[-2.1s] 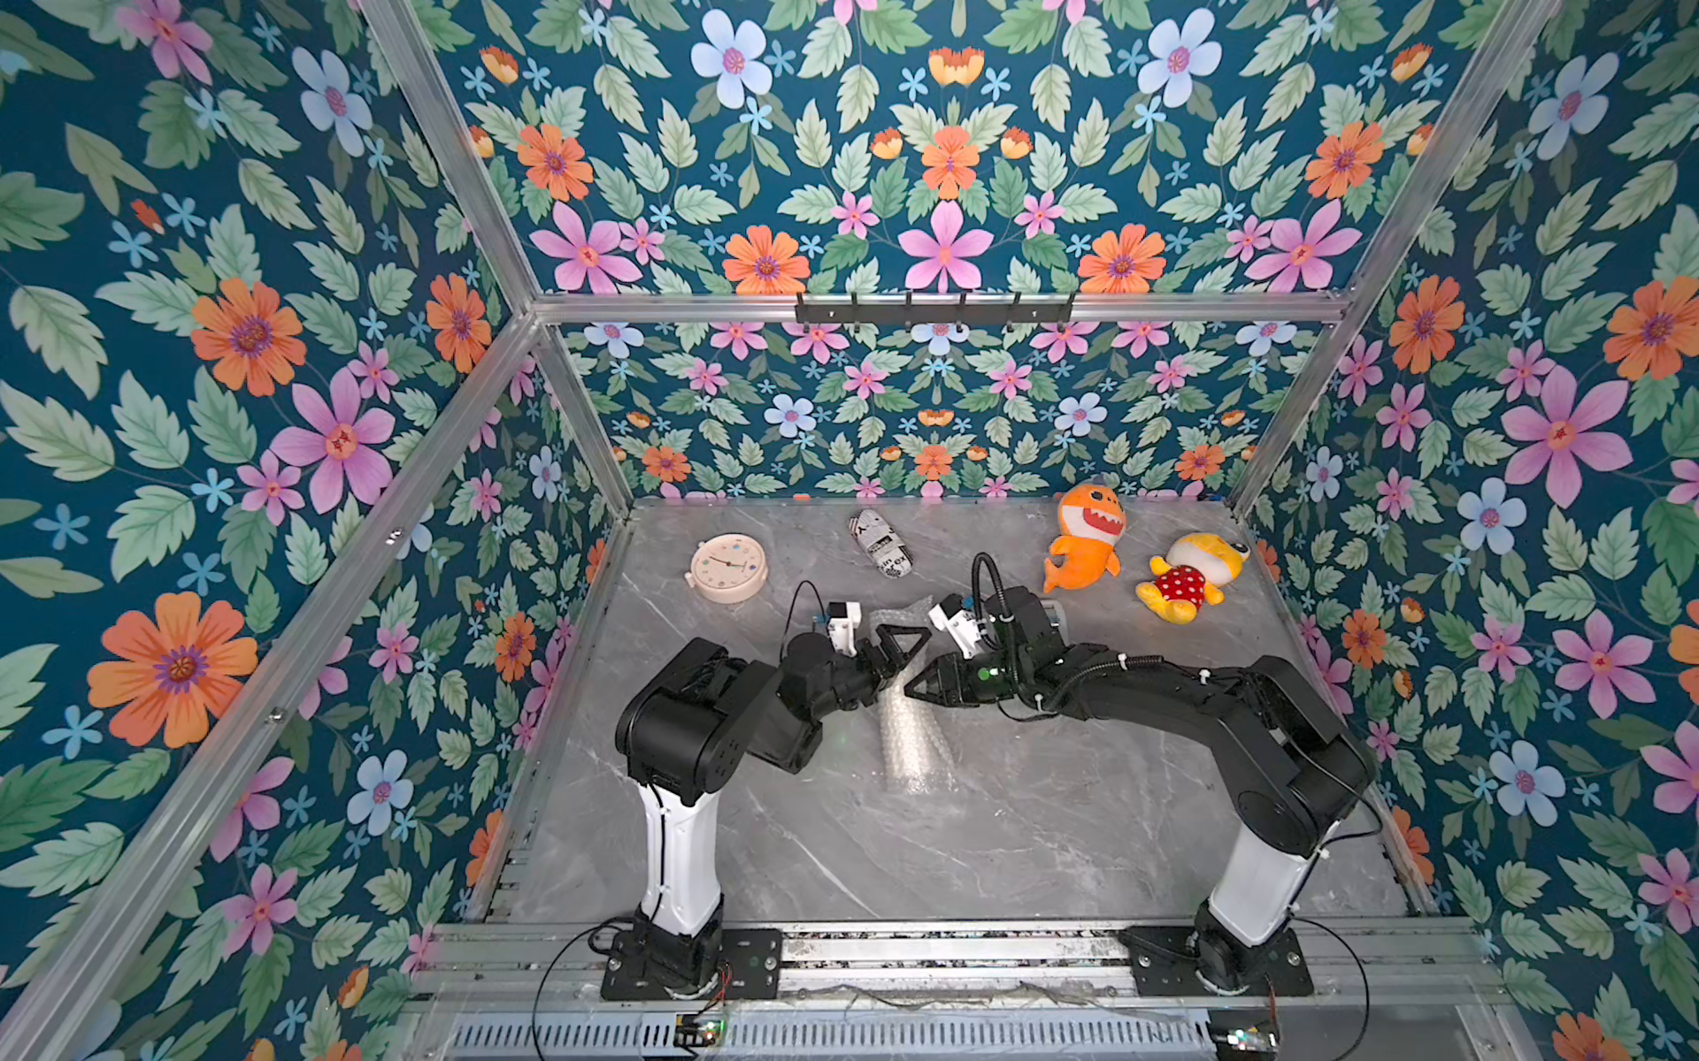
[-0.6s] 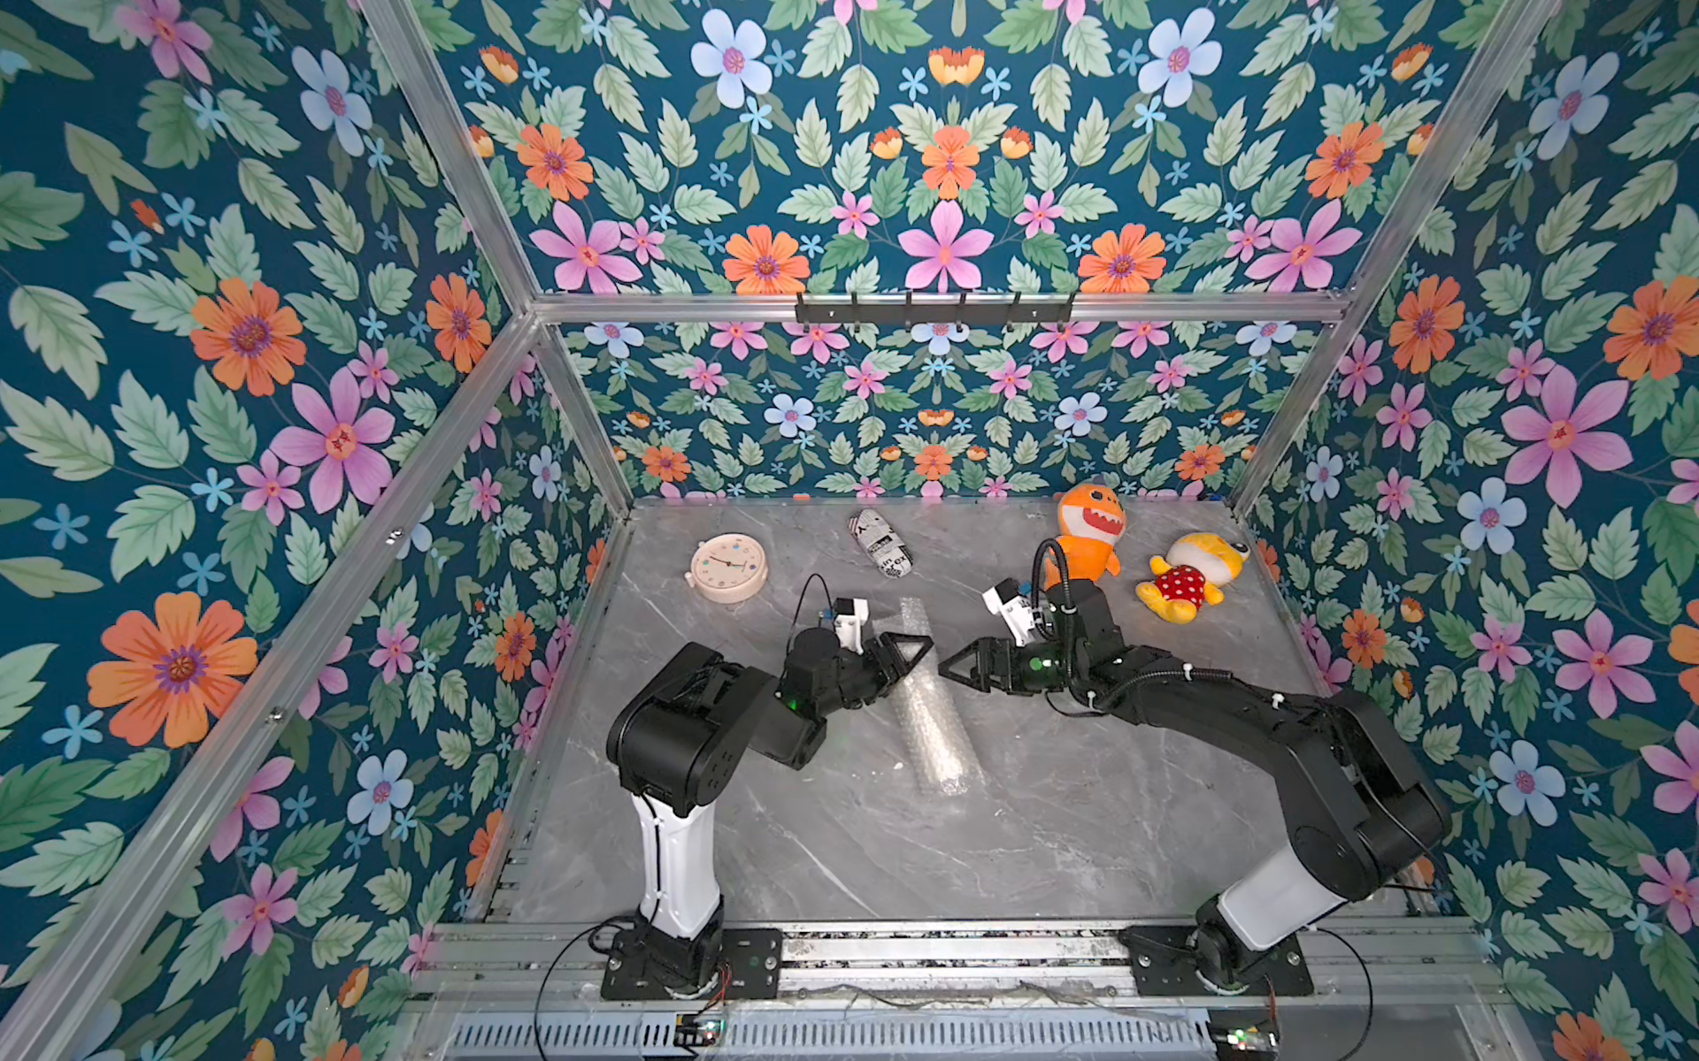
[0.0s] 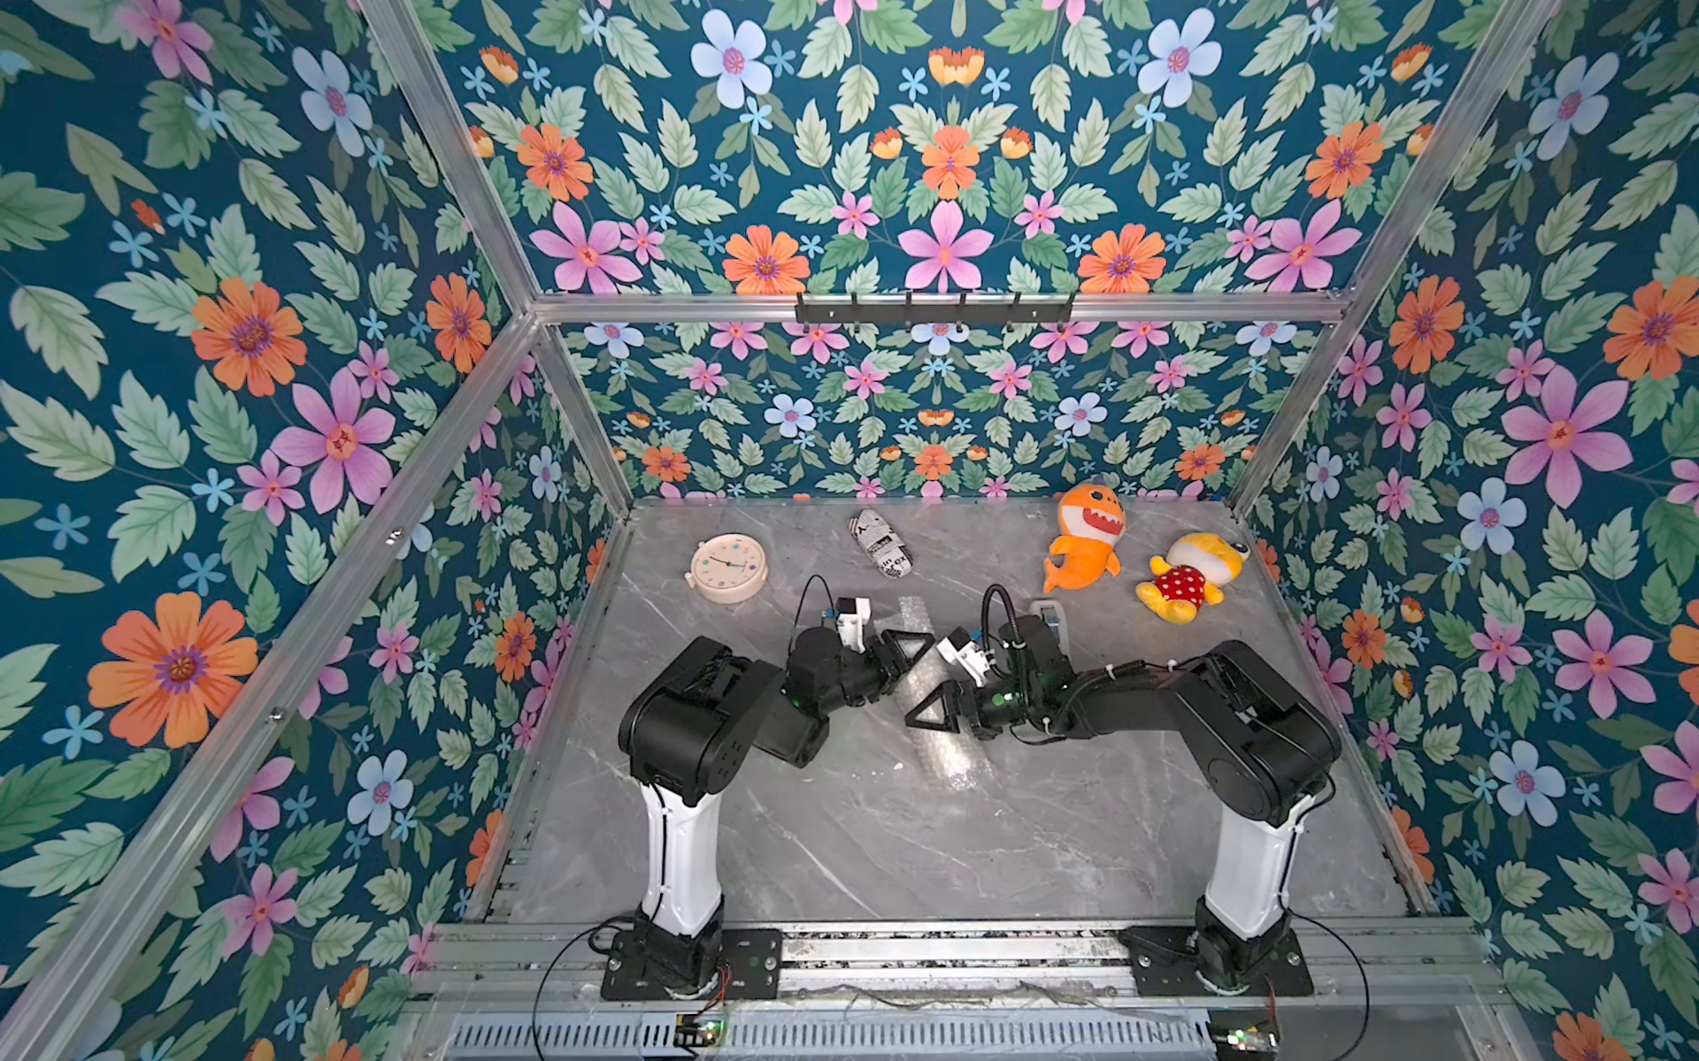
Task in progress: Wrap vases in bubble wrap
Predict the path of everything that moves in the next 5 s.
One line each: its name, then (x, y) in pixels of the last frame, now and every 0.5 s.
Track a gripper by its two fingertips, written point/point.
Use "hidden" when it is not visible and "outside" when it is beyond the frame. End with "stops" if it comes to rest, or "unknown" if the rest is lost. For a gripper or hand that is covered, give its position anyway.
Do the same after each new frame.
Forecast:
bubble-wrapped vase: (929, 698) (929, 698) (930, 676) (927, 661) (925, 666) (922, 672) (919, 673) (914, 675) (907, 681) stops
robot's left gripper: (923, 654)/(934, 639) (922, 656)/(935, 636) (885, 653)/(906, 630) (908, 632)/(922, 617) (915, 627)/(931, 613) (917, 626)/(926, 616) (910, 626)/(915, 616) (903, 629)/(910, 619) (896, 634)/(909, 624) (897, 652)/(911, 642) (899, 656)/(913, 646)
robot's right gripper: (908, 720)/(933, 726) (913, 728)/(928, 731) (917, 690)/(933, 695) (907, 685)/(921, 690) (900, 695)/(914, 699) (900, 696)/(912, 699) (901, 698)/(915, 701) (905, 694)/(926, 701) (1014, 635)/(1053, 644) (1059, 638)/(1082, 647) (1041, 631)/(1061, 641)

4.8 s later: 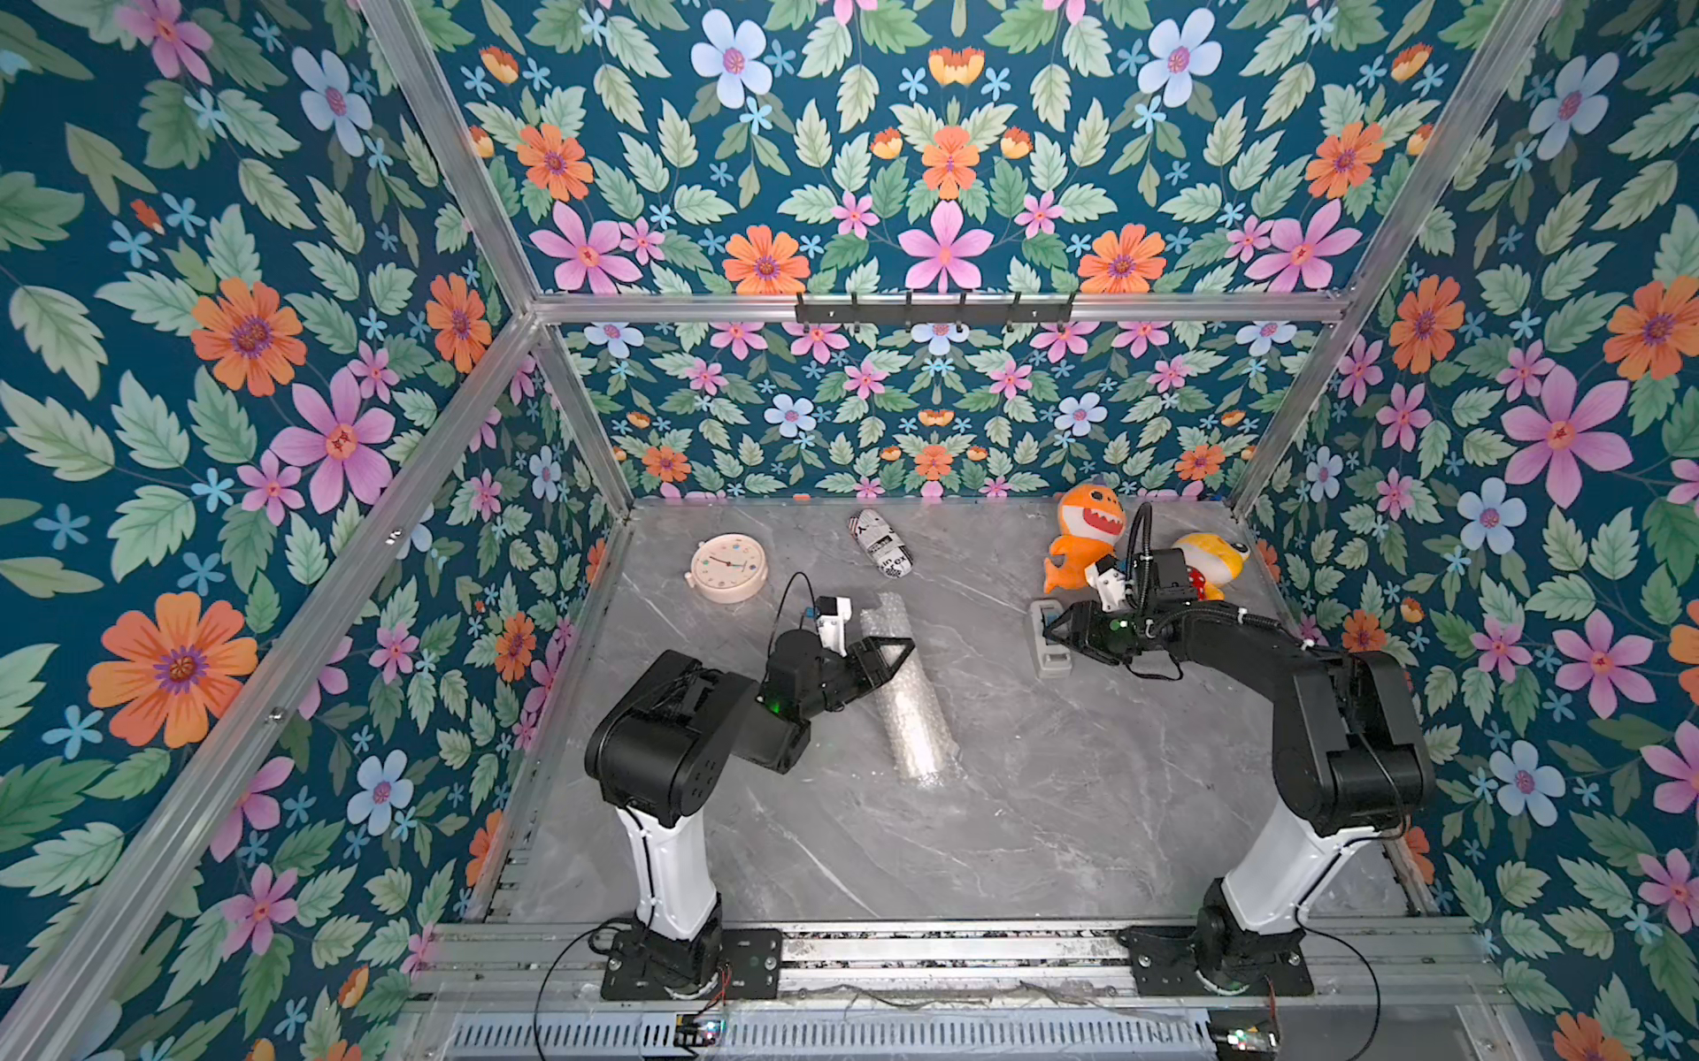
robot's right gripper: (1045, 632)/(1066, 642) (1039, 636)/(1058, 645) (1040, 634)/(1055, 644) (1039, 633)/(1051, 643) (1047, 640)/(1051, 643) (1049, 634)/(1049, 634) (1050, 644)/(1050, 644) (1057, 660)/(1058, 660) (1060, 668)/(1061, 669) (1060, 683)/(1061, 683) (1068, 690)/(1069, 691)

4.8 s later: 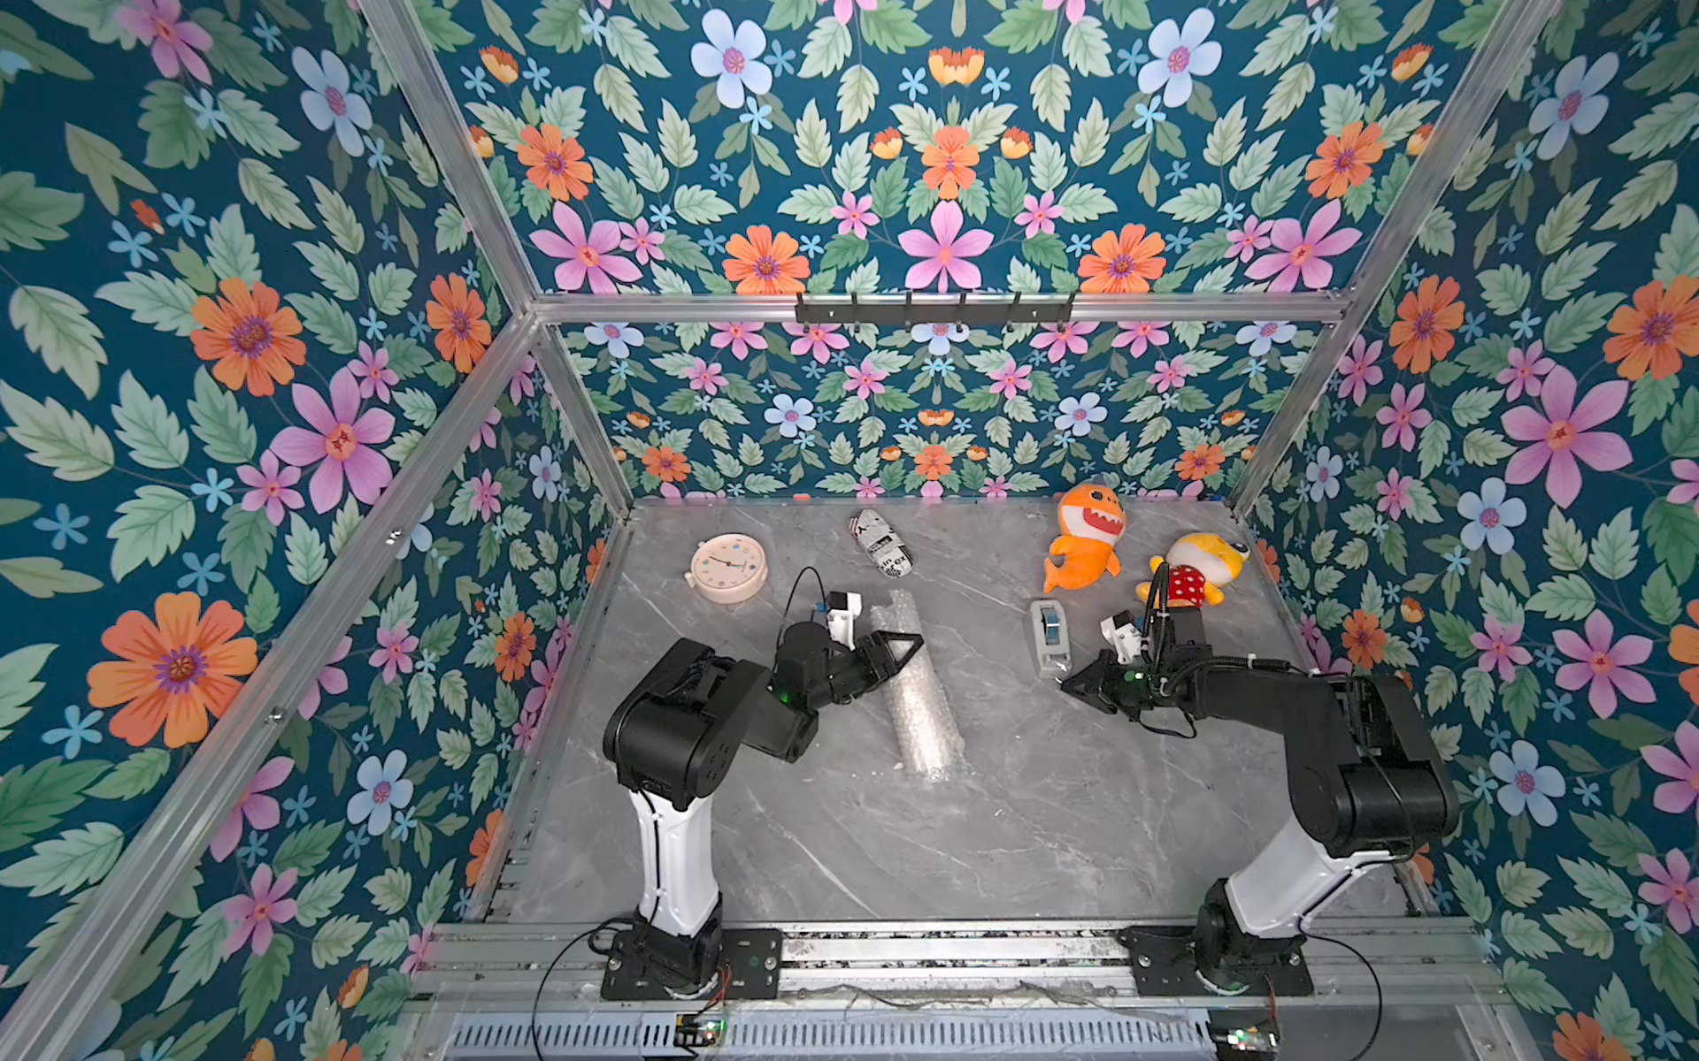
robot's right gripper: (1063, 688)/(1063, 689) (1074, 692)/(1075, 692) (1059, 674)/(1086, 692) (1043, 649)/(1070, 663) (1037, 651)/(1067, 662) (1039, 655)/(1069, 663) (1030, 659)/(1059, 667) (1035, 659)/(1063, 666) (1033, 665)/(1057, 671) (1039, 660)/(1067, 666) (1041, 654)/(1064, 657)

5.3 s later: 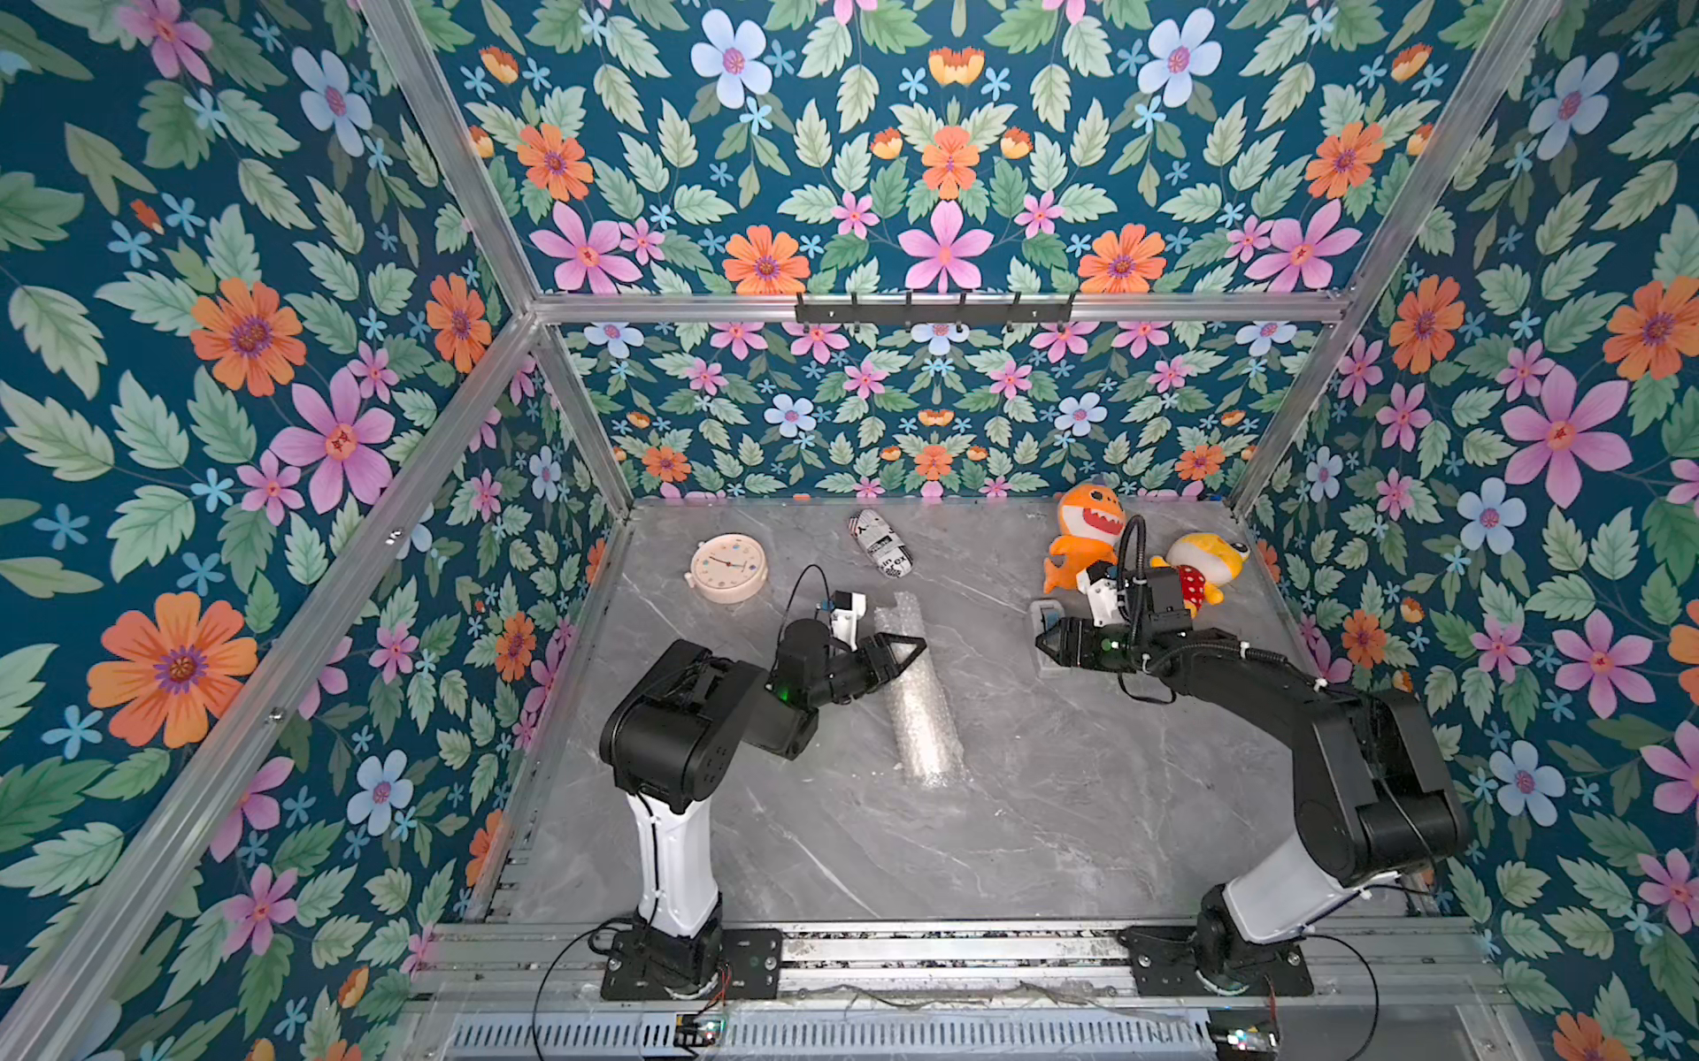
robot's right gripper: (1038, 640)/(1067, 645) (1038, 635)/(1061, 644) (1034, 636)/(1055, 646) (1033, 634)/(1051, 645) (1040, 634)/(1051, 644) (1042, 641)/(1047, 647) (1045, 644)/(1046, 644) (1045, 649)/(1046, 649) (1044, 640)/(1044, 641) (1045, 640)/(1045, 640) (1041, 619)/(1041, 619)

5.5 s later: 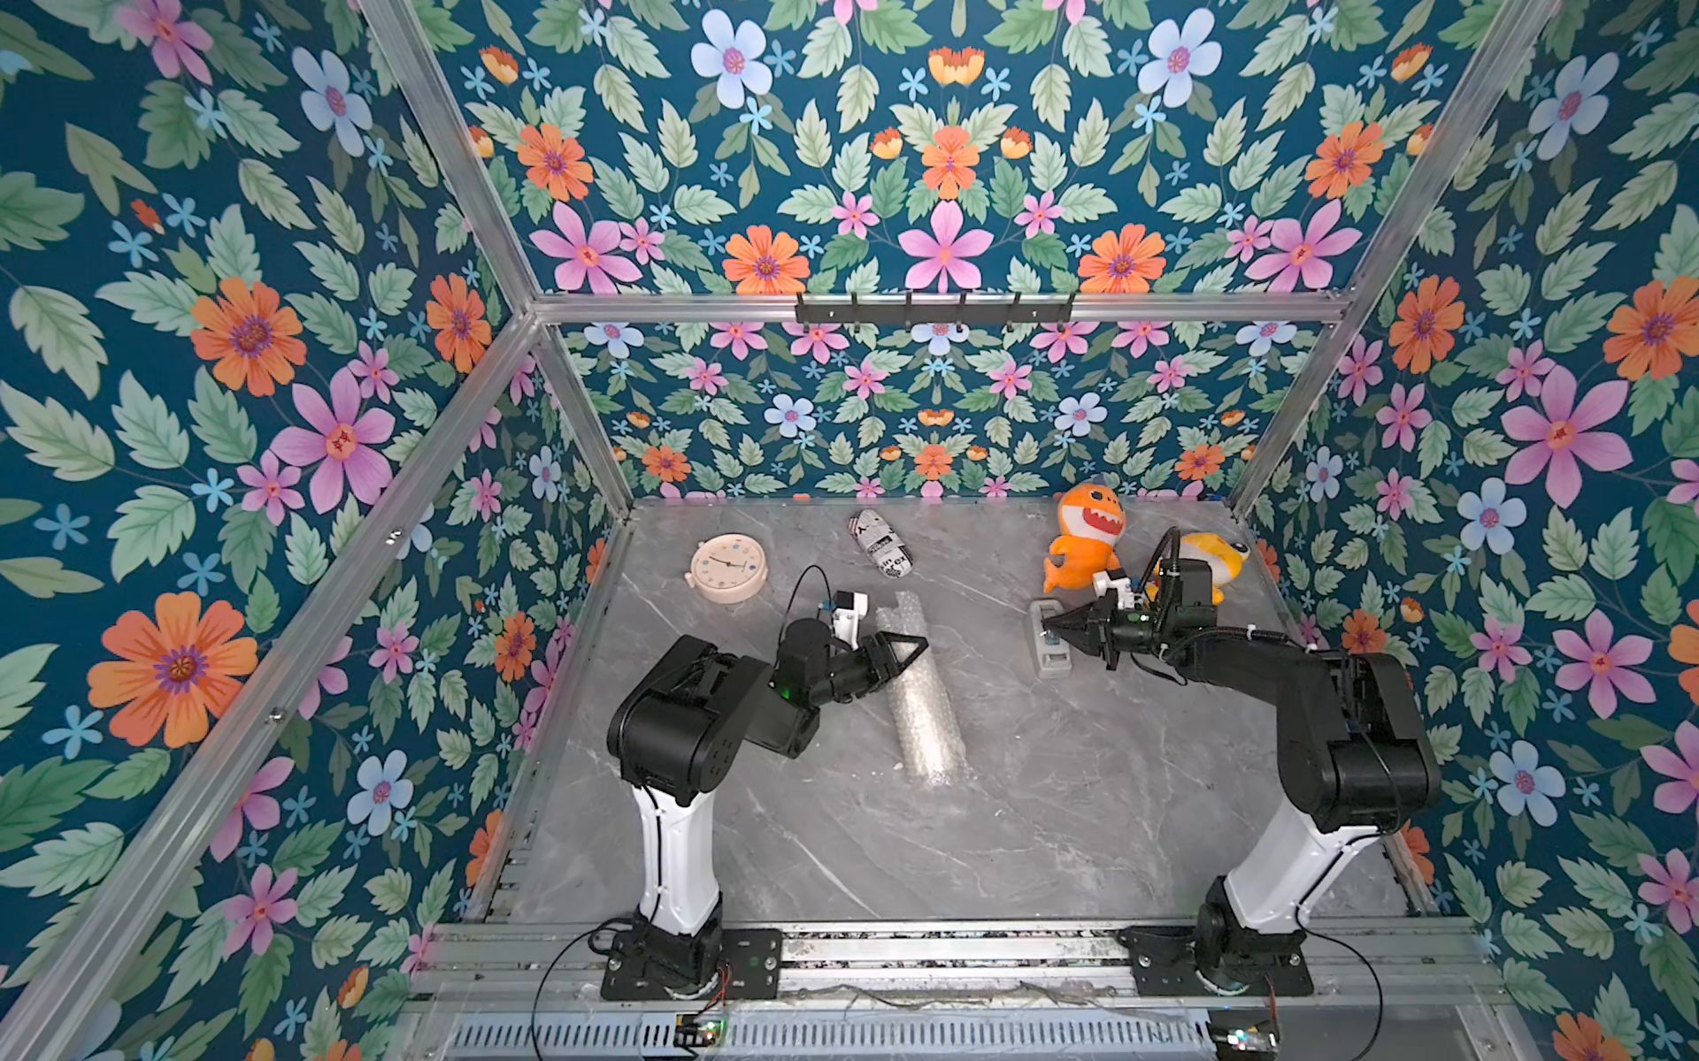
bubble-wrapped vase: (921, 692) (921, 692) (921, 692) (921, 692) (921, 690) (918, 691) (899, 697) stops
robot's right gripper: (1044, 622)/(1044, 622) (1054, 672)/(1054, 673) (1060, 686)/(1061, 686) (1072, 682)/(1072, 682) (1098, 657)/(1098, 657) (983, 679)/(983, 680) (927, 700)/(928, 700) (915, 715)/(915, 715) stops

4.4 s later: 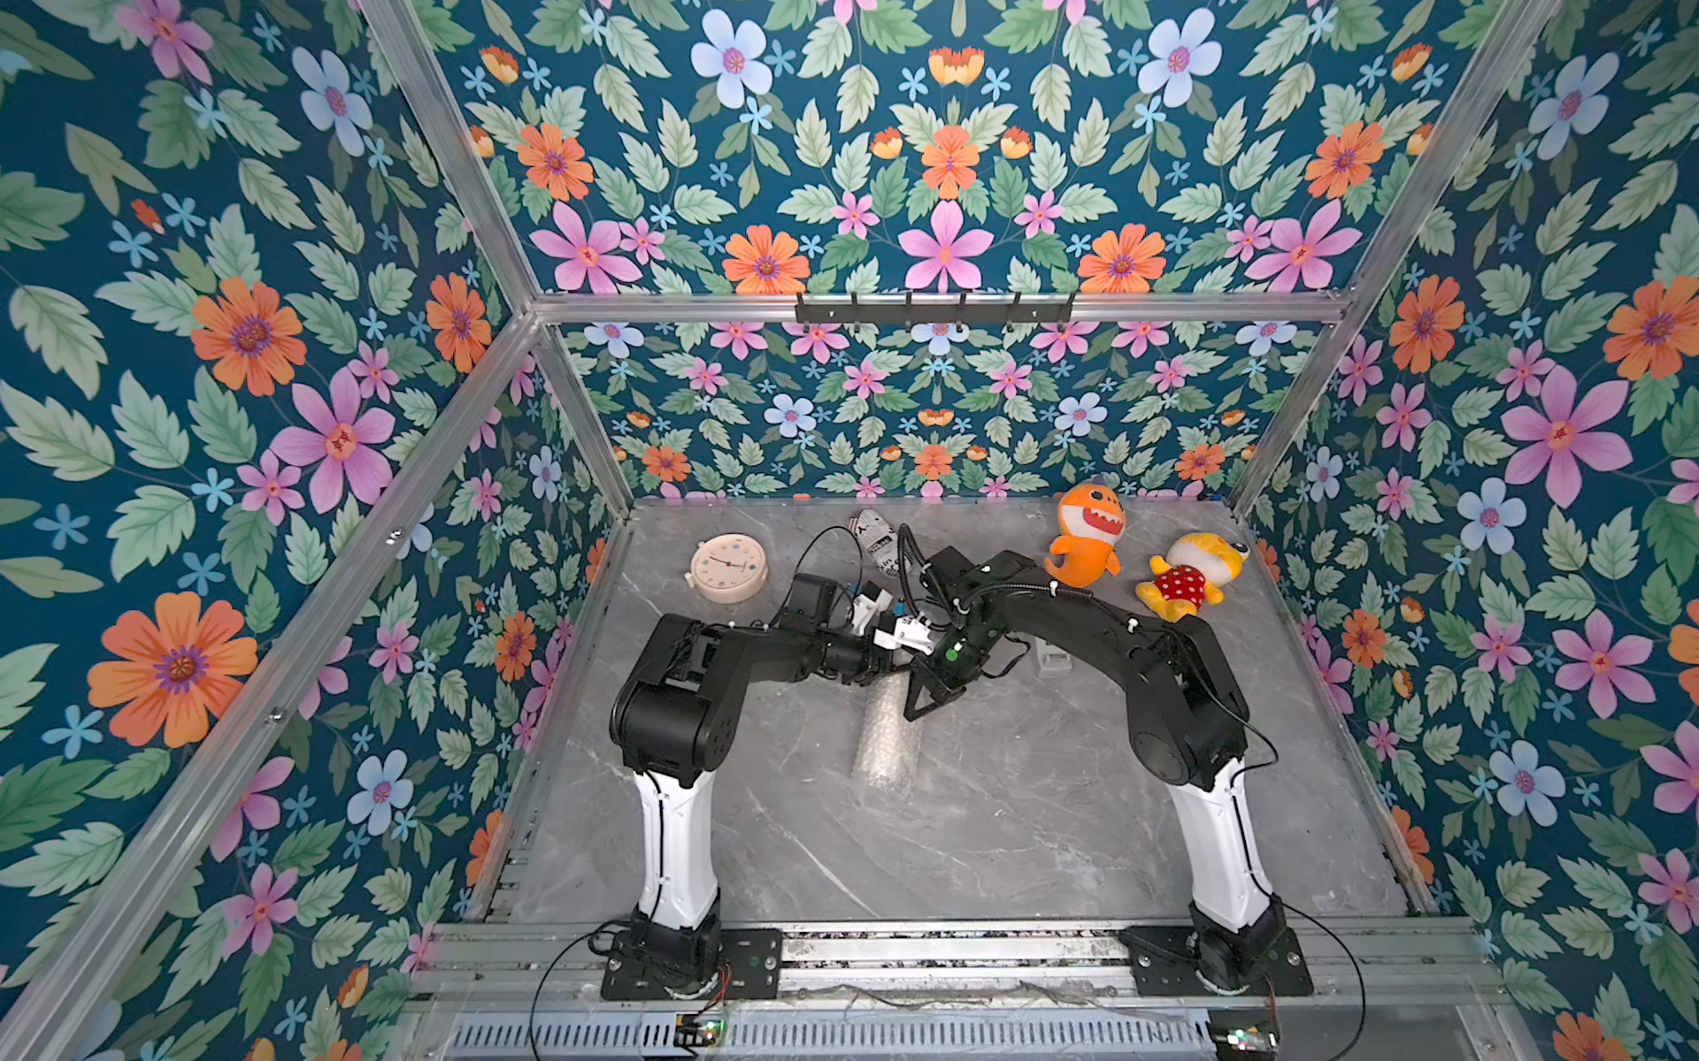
robot's right gripper: (907, 717)/(908, 717) (906, 718)/(906, 718) (904, 717)/(904, 717) (909, 729)/(913, 727) (898, 715)/(917, 702) (919, 704)/(944, 687) (912, 695)/(913, 695) (919, 703)/(919, 703) (905, 700)/(905, 700) (918, 695)/(919, 695) (911, 707)/(911, 707)

